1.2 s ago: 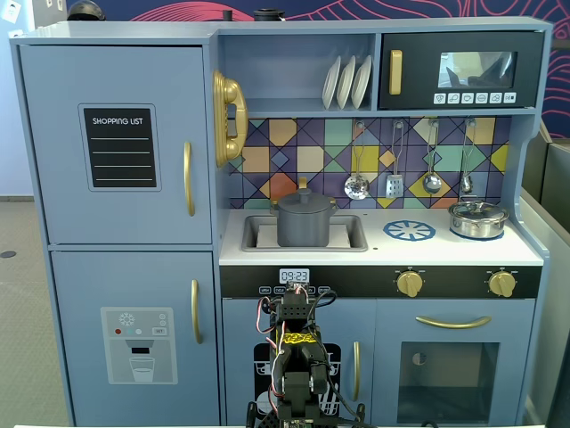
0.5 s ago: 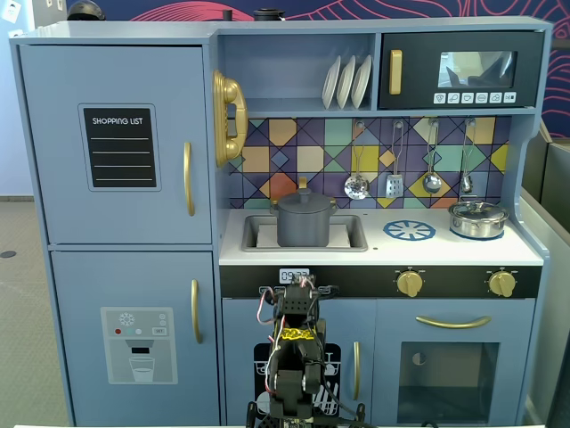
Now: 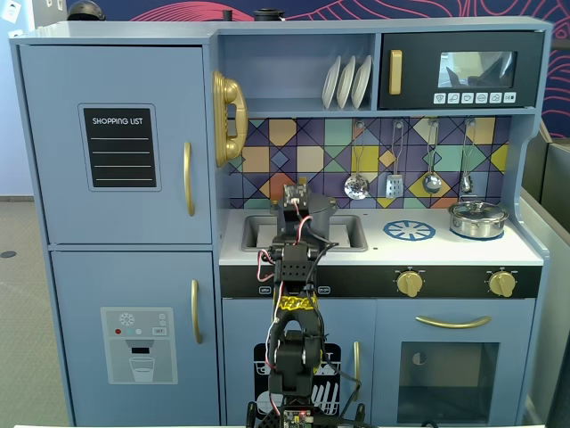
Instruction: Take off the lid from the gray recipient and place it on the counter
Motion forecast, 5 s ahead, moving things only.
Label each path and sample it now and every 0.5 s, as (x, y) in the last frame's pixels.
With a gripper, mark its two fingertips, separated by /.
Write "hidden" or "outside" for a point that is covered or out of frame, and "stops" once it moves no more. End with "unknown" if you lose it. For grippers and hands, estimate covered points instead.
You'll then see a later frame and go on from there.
gray pot lid: (304, 202) (304, 202) (304, 202) (304, 202) (313, 199) (335, 192) (357, 185) (383, 211) (399, 232) (399, 236) (400, 240)
black robot gripper: (302, 216)/(294, 216) (310, 196)/(293, 198) (317, 193)/(296, 195) (314, 193)/(298, 194) (316, 191)/(307, 190) (337, 183)/(329, 183) (358, 176)/(350, 175) (385, 202)/(377, 201) (404, 225)/(394, 223) (406, 230)/(395, 226) (409, 234)/(397, 229)

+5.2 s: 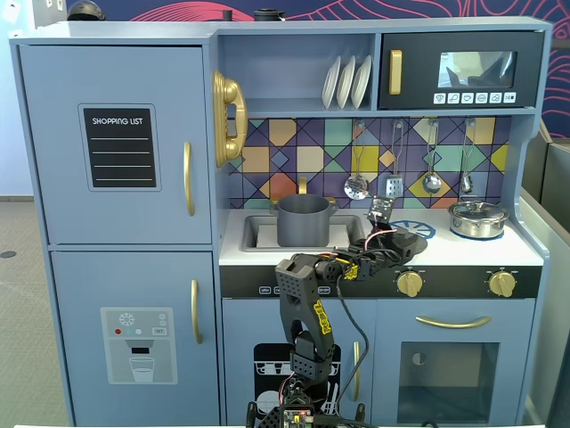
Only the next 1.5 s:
black robot gripper: (410, 236)/(397, 230) (354, 253)/(342, 250) (317, 272)/(307, 271) (310, 293)/(301, 293)

